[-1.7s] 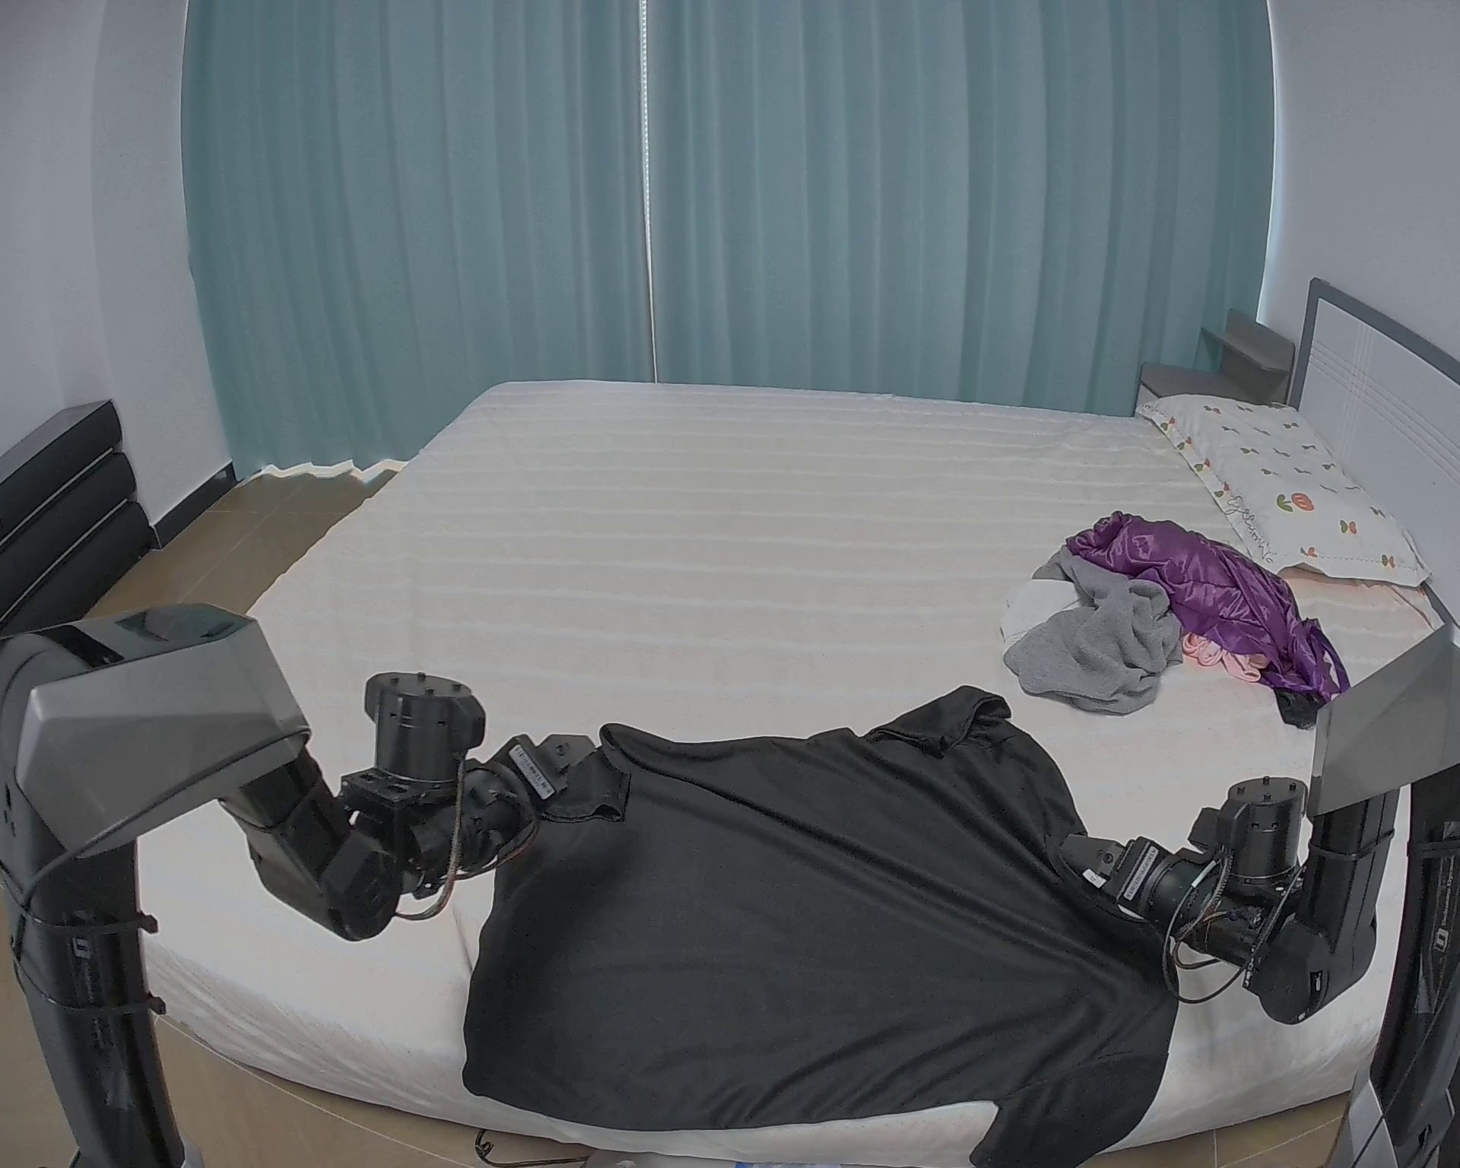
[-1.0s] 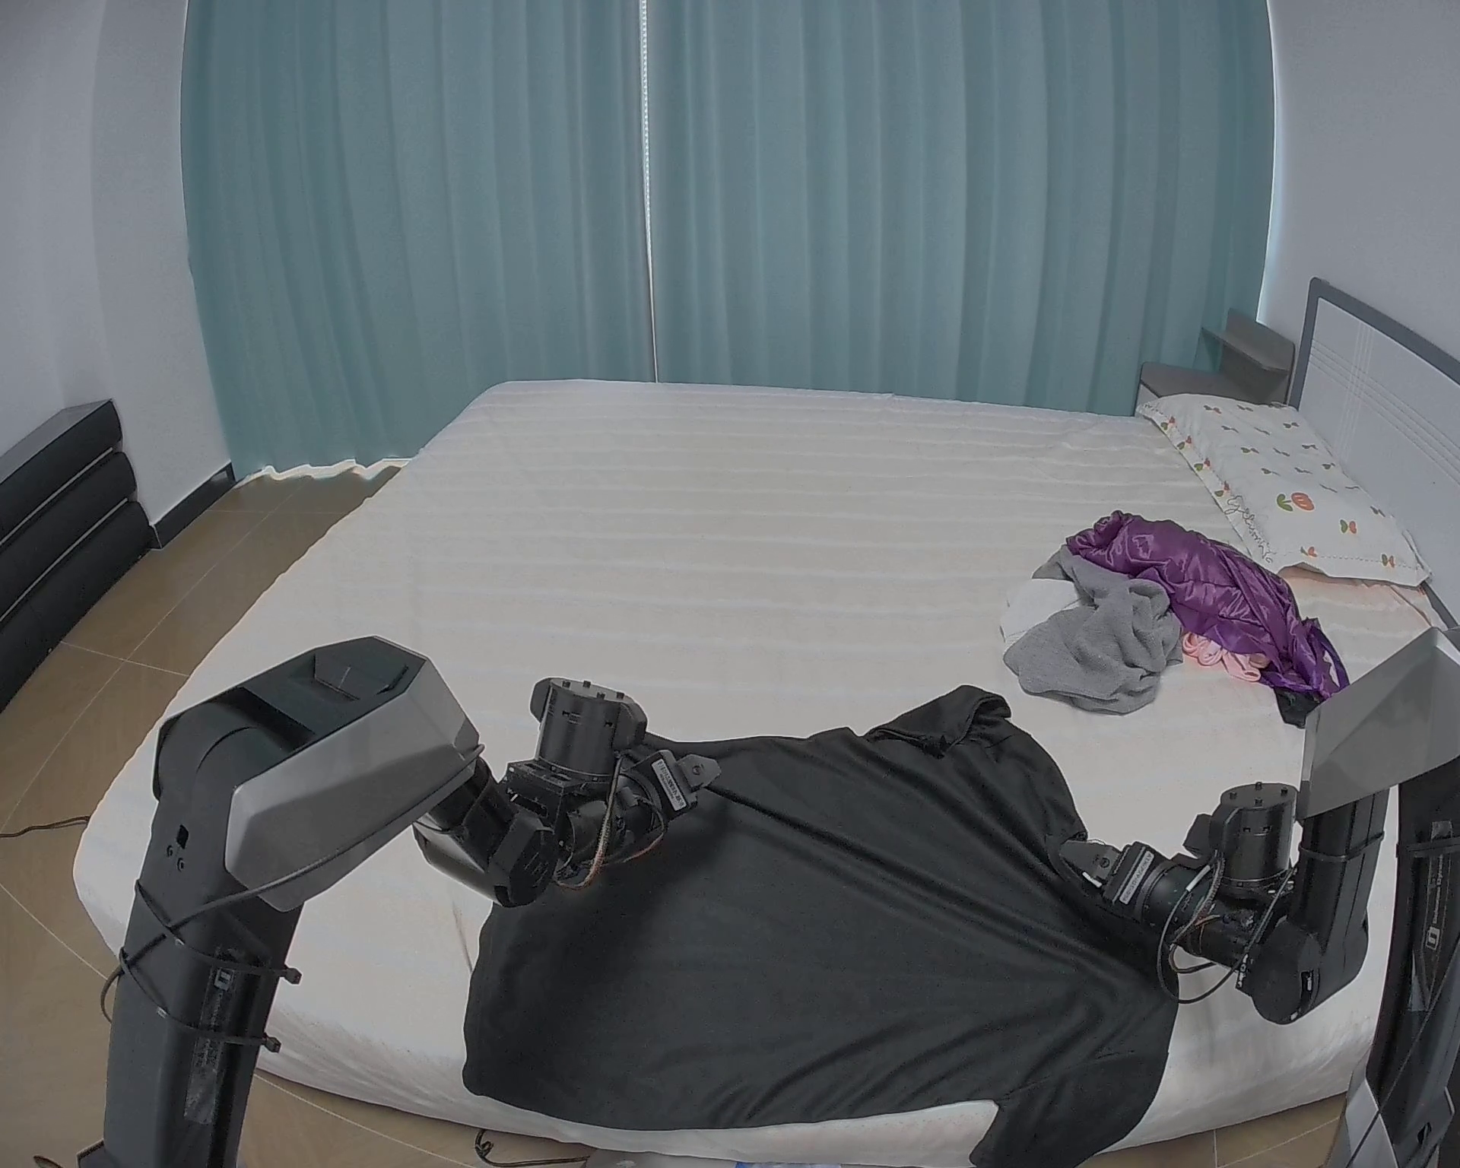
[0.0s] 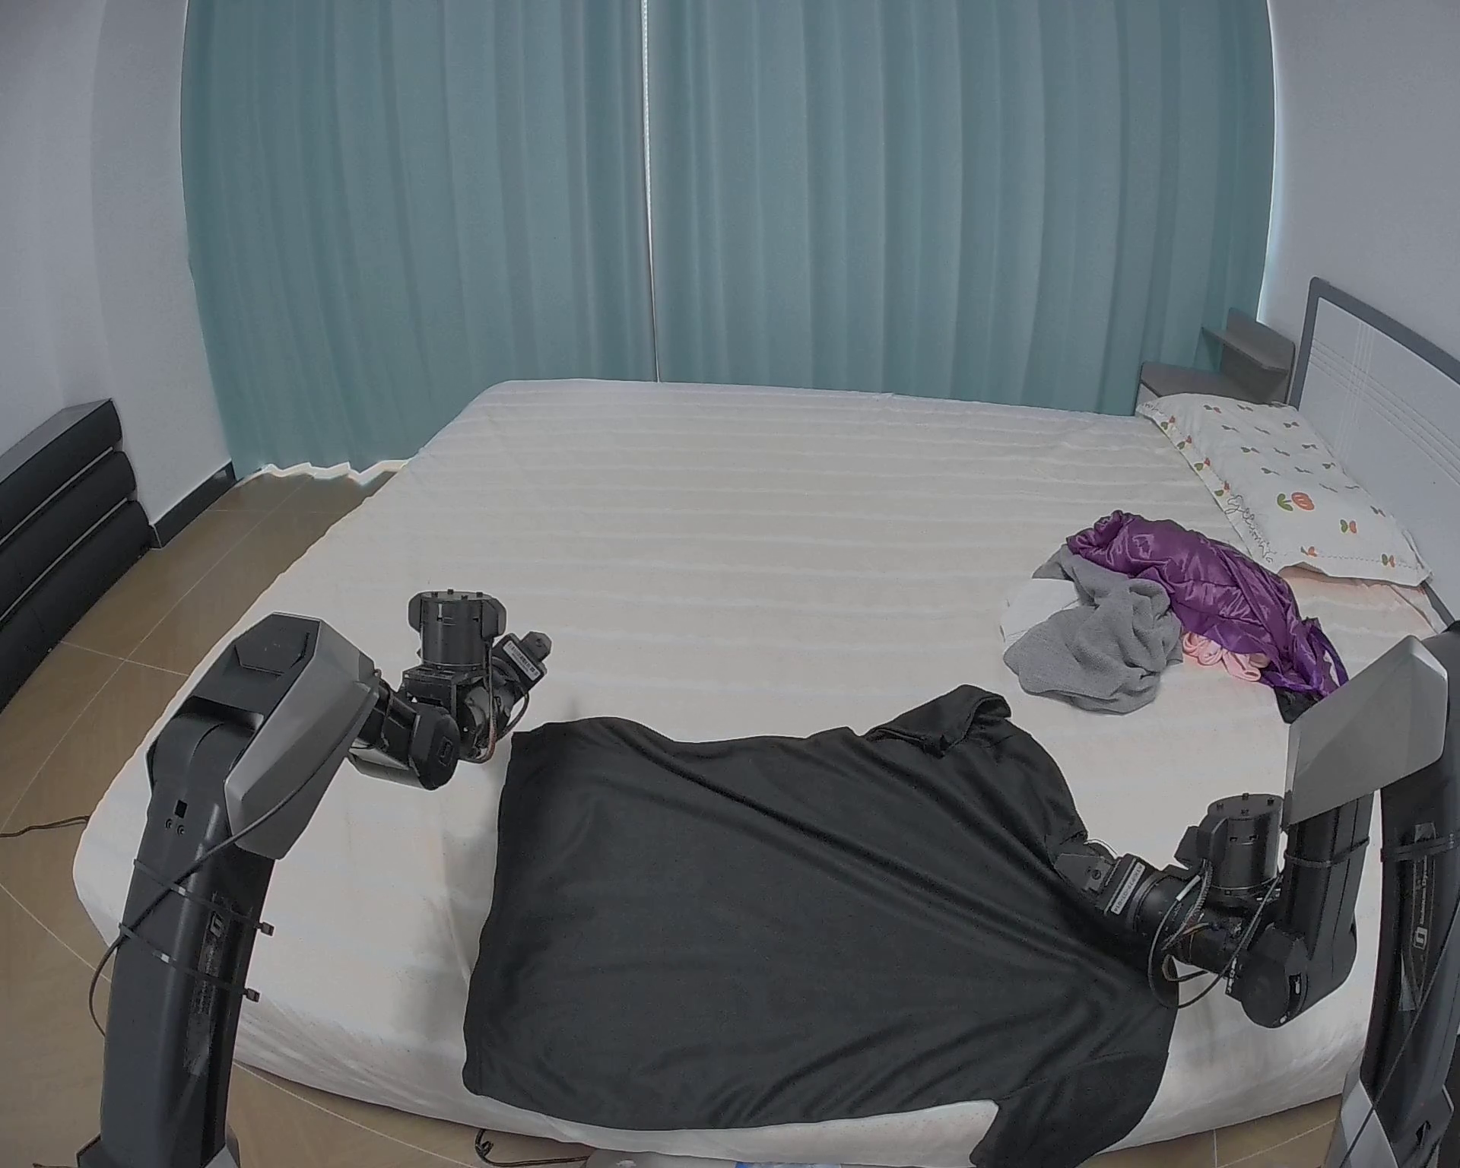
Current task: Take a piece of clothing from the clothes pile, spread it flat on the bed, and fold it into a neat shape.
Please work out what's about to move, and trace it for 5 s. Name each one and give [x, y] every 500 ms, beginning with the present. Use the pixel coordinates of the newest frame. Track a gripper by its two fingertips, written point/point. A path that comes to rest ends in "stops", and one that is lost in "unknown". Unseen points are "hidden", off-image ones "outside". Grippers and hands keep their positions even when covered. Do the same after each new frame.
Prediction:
black T-shirt: [824, 924] [824, 924] [824, 924] [824, 924] [824, 924] [824, 924] [824, 923] [823, 913] [820, 891] [819, 874] [819, 873]
robot's left gripper: [487, 700]/[545, 642] [493, 742]/[554, 687] [516, 692]/[519, 689] [488, 658]/[491, 655] [498, 742]/[553, 683] [528, 719]/[532, 715] [517, 707]/[520, 704] [510, 689]/[513, 686] [497, 653]/[500, 649] stops
robot's right gripper: [1063, 862]/[1126, 901] [1065, 863]/[1127, 901] [1066, 813]/[1126, 854] [1035, 737]/[1095, 781] [1010, 708]/[1070, 748] [1002, 712]/[1062, 751] [1006, 718]/[1048, 745] [1041, 703]/[1044, 705] [1066, 646]/[1069, 648] [1074, 618]/[1078, 620] [1084, 620]/[1087, 622]

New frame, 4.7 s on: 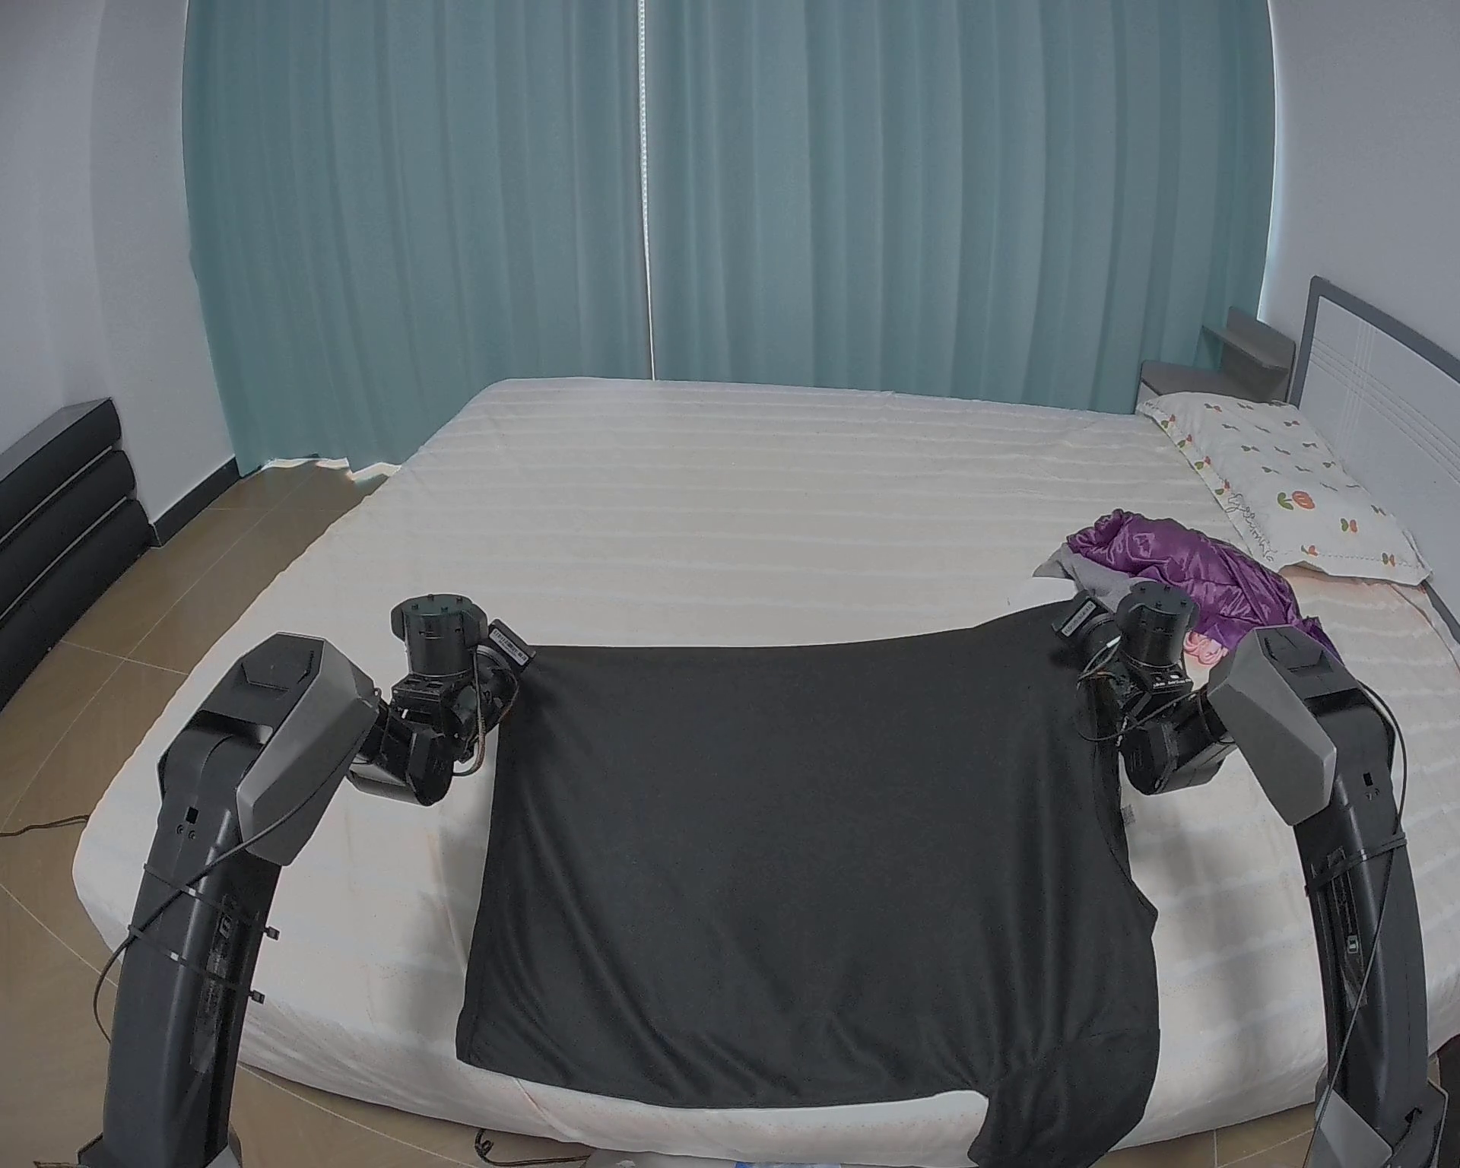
black T-shirt: [819, 869] [819, 875] [819, 881] [819, 888] [819, 892] [819, 892] [819, 892] [819, 892] [819, 881] [804, 869] [789, 858]
robot's left gripper: [500, 647]/[503, 644] [504, 650]/[507, 646] [507, 659]/[510, 655] [511, 664]/[514, 661] [487, 689]/[538, 631] [473, 695]/[526, 636] [454, 746]/[513, 681] [436, 880]/[496, 803] [439, 900]/[500, 822] [445, 900]/[505, 821] [453, 904]/[516, 827]
robot's right gripper: [1086, 601]/[1089, 604] [1080, 633]/[1083, 635] [1065, 668]/[1068, 670] [1044, 662]/[1085, 691] [1045, 646]/[1101, 687] [1071, 639]/[1125, 686] [1092, 740]/[1147, 788] [1113, 844]/[1165, 895] [1113, 873]/[1164, 924] stops

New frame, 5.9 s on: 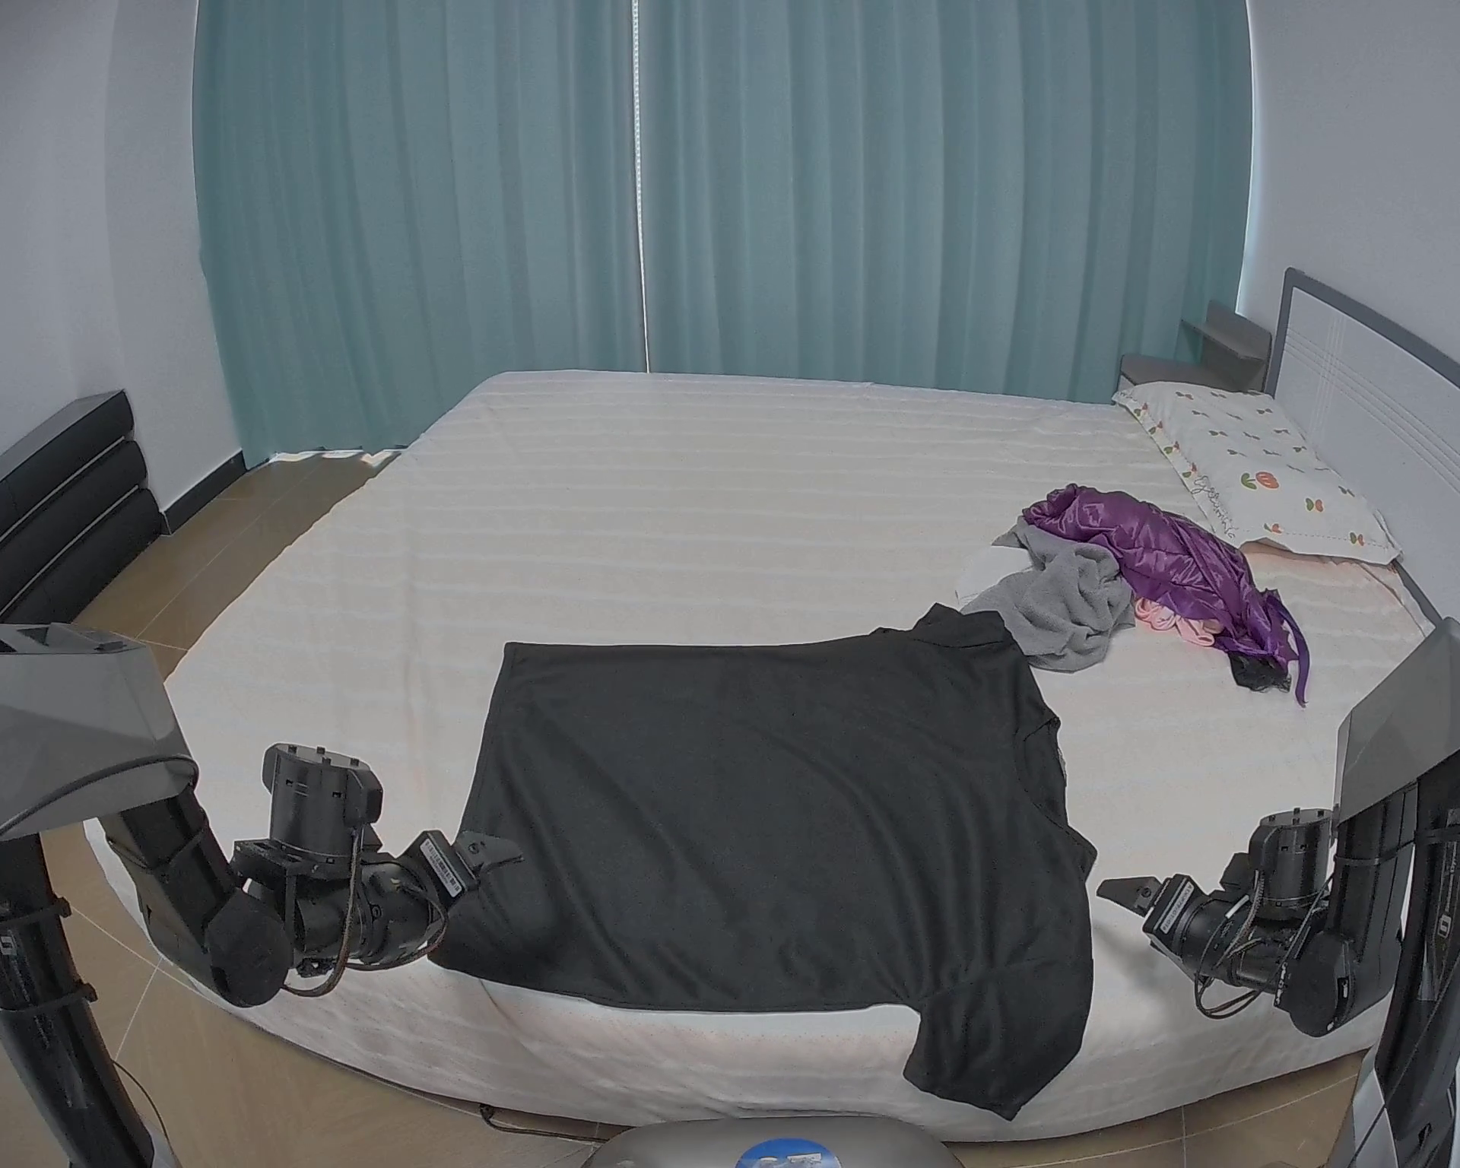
black T-shirt: [782, 826] [781, 819] [780, 814] [777, 815] [770, 817] [763, 816] [757, 816] stops
robot's left gripper: [444, 916]/[514, 849] [419, 945]/[504, 911] [433, 944]/[485, 930] [427, 955]/[432, 953] [391, 959]/[397, 958] [382, 968]/[388, 967] [358, 948]/[363, 948] [339, 922]/[344, 920] [342, 925]/[347, 924] [354, 925]/[359, 924] [357, 925]/[362, 924]
robot's right gripper: [1103, 890]/[1156, 940] [1100, 896]/[1153, 946] [1099, 896]/[1152, 945] [1099, 896]/[1151, 946] [1103, 885]/[1155, 935] [1074, 889]/[1133, 932] [1048, 839]/[1107, 881] [1036, 826]/[1094, 868] [1052, 854]/[1058, 858] [1063, 796]/[1066, 798] [1033, 774]/[1092, 813]

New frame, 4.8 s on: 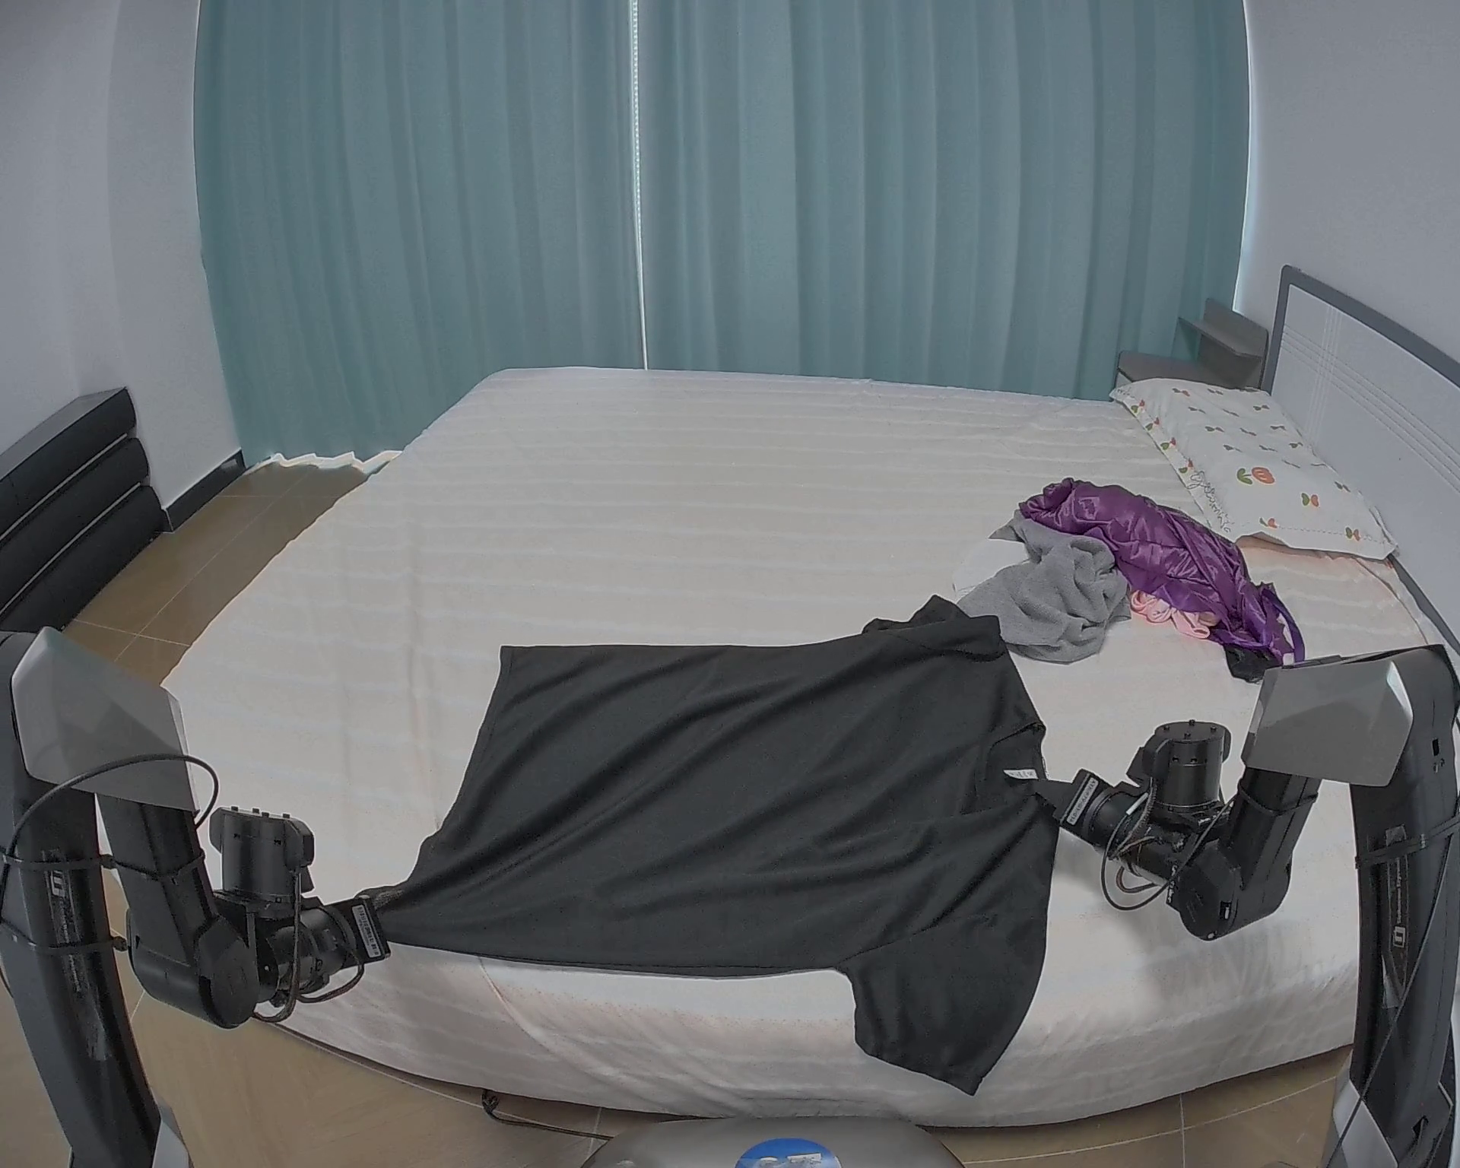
robot's left gripper: [357, 924]/[362, 923] [357, 925]/[362, 924] [357, 925]/[362, 924] [357, 925]/[362, 924] [358, 926]/[363, 925] [370, 924]/[375, 922] [372, 924]/[377, 923] [373, 931]/[379, 930] [383, 942]/[388, 941] stops
robot's right gripper: [1044, 787]/[1070, 803] [1041, 797]/[1100, 836] [1005, 881]/[1073, 905] [998, 883]/[1061, 904] [1037, 858]/[1041, 859] [1040, 812]/[1044, 813] [1023, 801]/[1074, 825] [997, 878]/[1063, 905] [974, 900]/[1045, 922] [1019, 913]/[1023, 914] [1053, 933]/[1056, 935]

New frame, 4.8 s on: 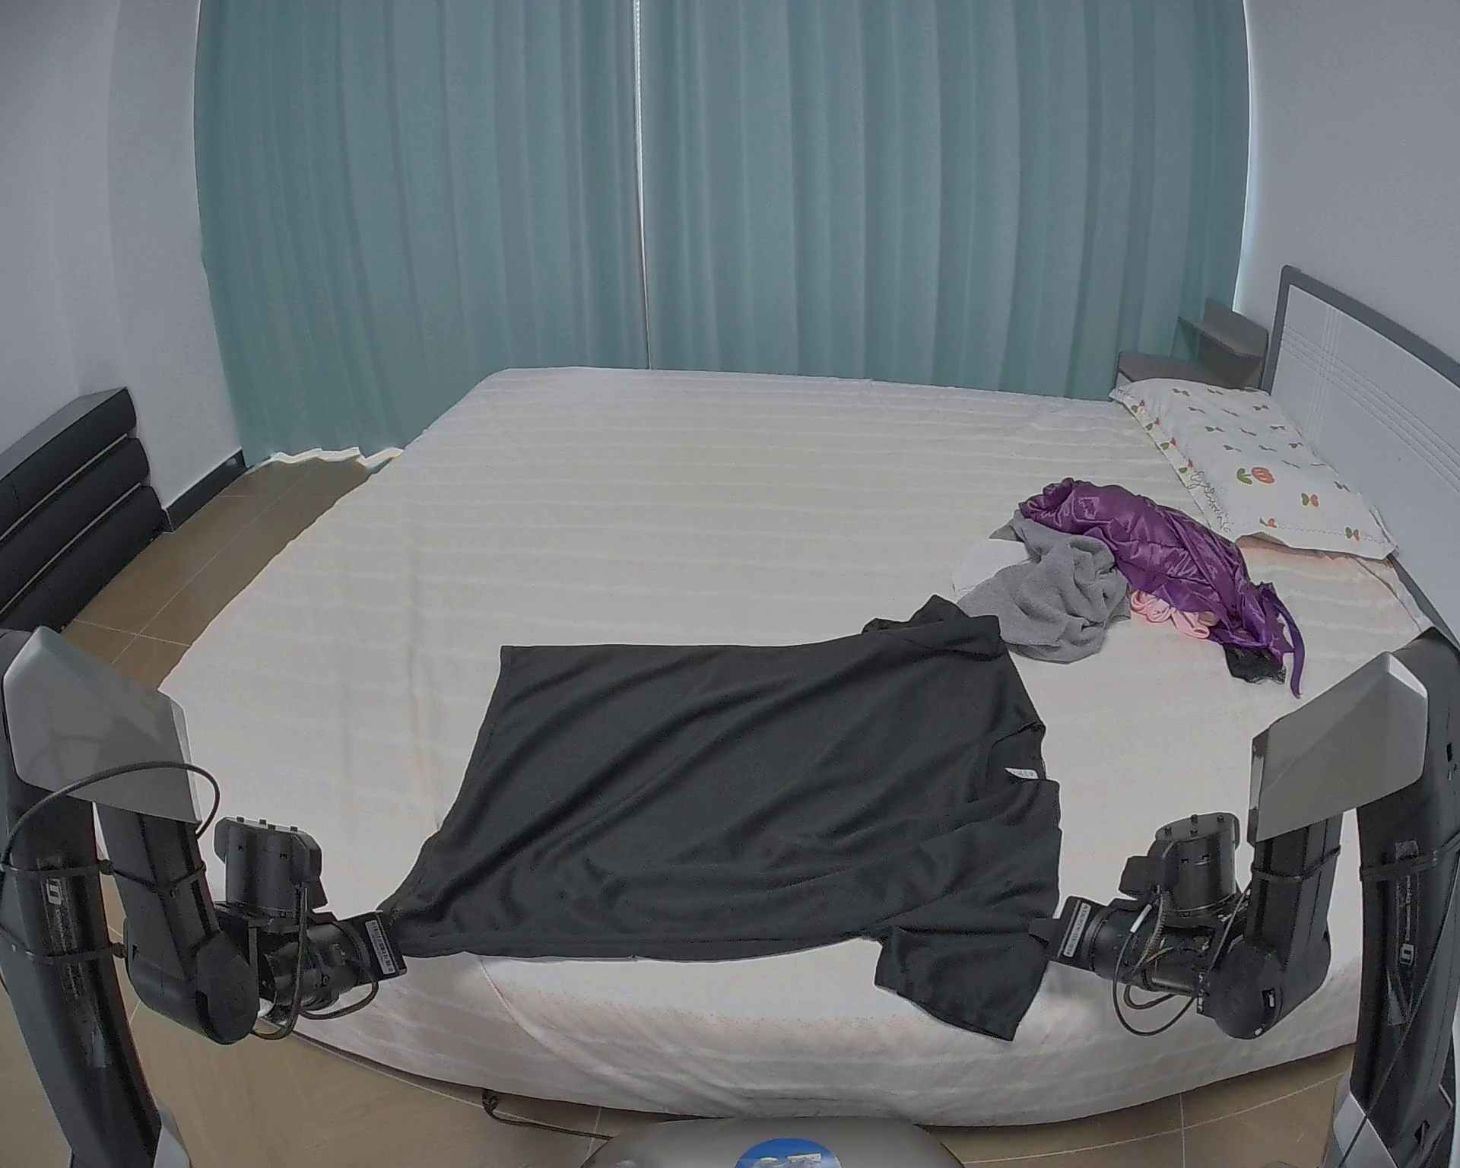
black T-shirt: [753, 803] [757, 814] [760, 833] [762, 851] [762, 865] [762, 874] [763, 844] [764, 825] stops
robot's left gripper: [382, 941]/[387, 940] [373, 950]/[378, 949] [370, 977]/[376, 977] [361, 1008]/[367, 1009] [357, 1027]/[362, 1028] [351, 1031]/[357, 1032] [363, 942]/[369, 942] [372, 868]/[377, 867] [364, 874]/[369, 873] [378, 856]/[383, 855] [408, 850]/[413, 848]
robot's right gripper: [1037, 925]/[1041, 926] [1078, 953]/[1081, 954] [1100, 997]/[1103, 997] [1114, 1011]/[1118, 1011] [1124, 1029]/[1128, 1028] [1136, 1038]/[1140, 1037] [1133, 941]/[1136, 941] [1114, 875]/[1118, 876] [1116, 880]/[1120, 881] [1104, 851]/[1108, 851] [1079, 837]/[1083, 837]

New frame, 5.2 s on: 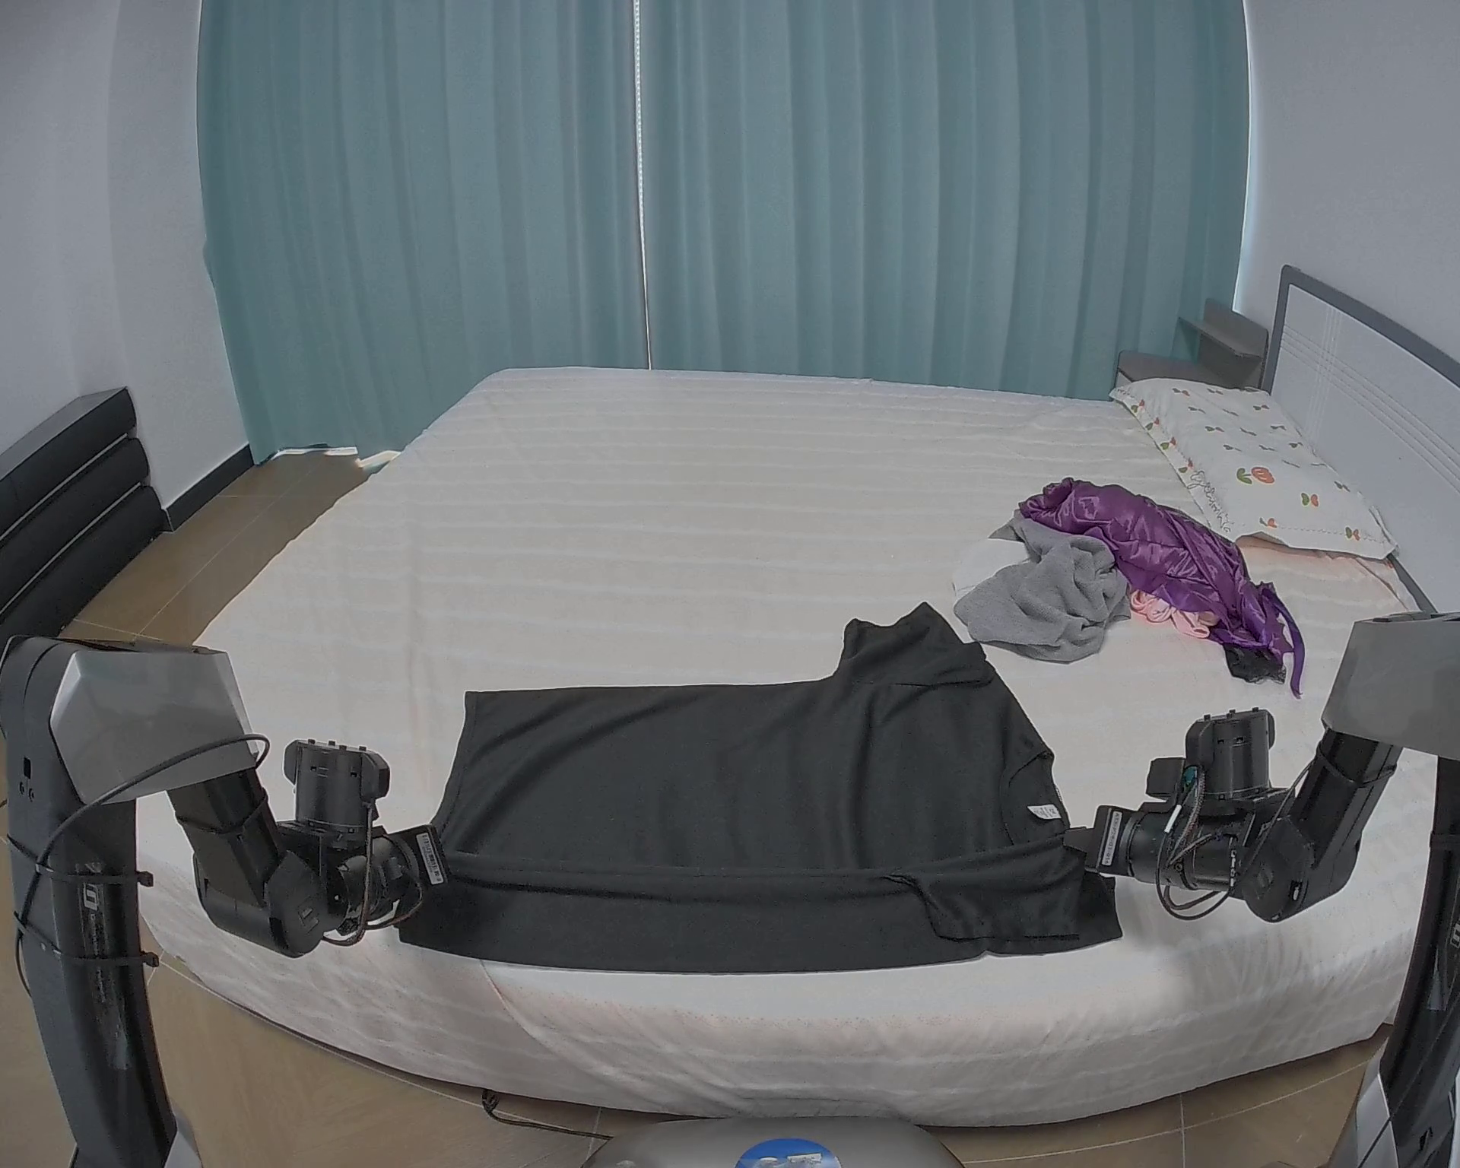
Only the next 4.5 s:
black T-shirt: [764, 819] [764, 819] [764, 819] [765, 850] [766, 878] stops
robot's left gripper: [414, 852]/[419, 851] [383, 864]/[467, 837] [355, 850]/[430, 800] [385, 885]/[456, 826] [400, 902]/[472, 847] [412, 882]/[416, 878] [391, 882]/[403, 872] [390, 902]/[458, 848] [412, 895]/[449, 868] [405, 891]/[410, 887]
robot's right gripper: [1071, 838]/[1075, 839] [1027, 827]/[1092, 852] [1054, 807]/[1108, 857] [1066, 827]/[1113, 884] [1065, 840]/[1113, 897] [1061, 851]/[1112, 905] [1060, 856]/[1111, 907] [1060, 859]/[1110, 911] [1058, 862]/[1109, 913] [1050, 849]/[1104, 893]

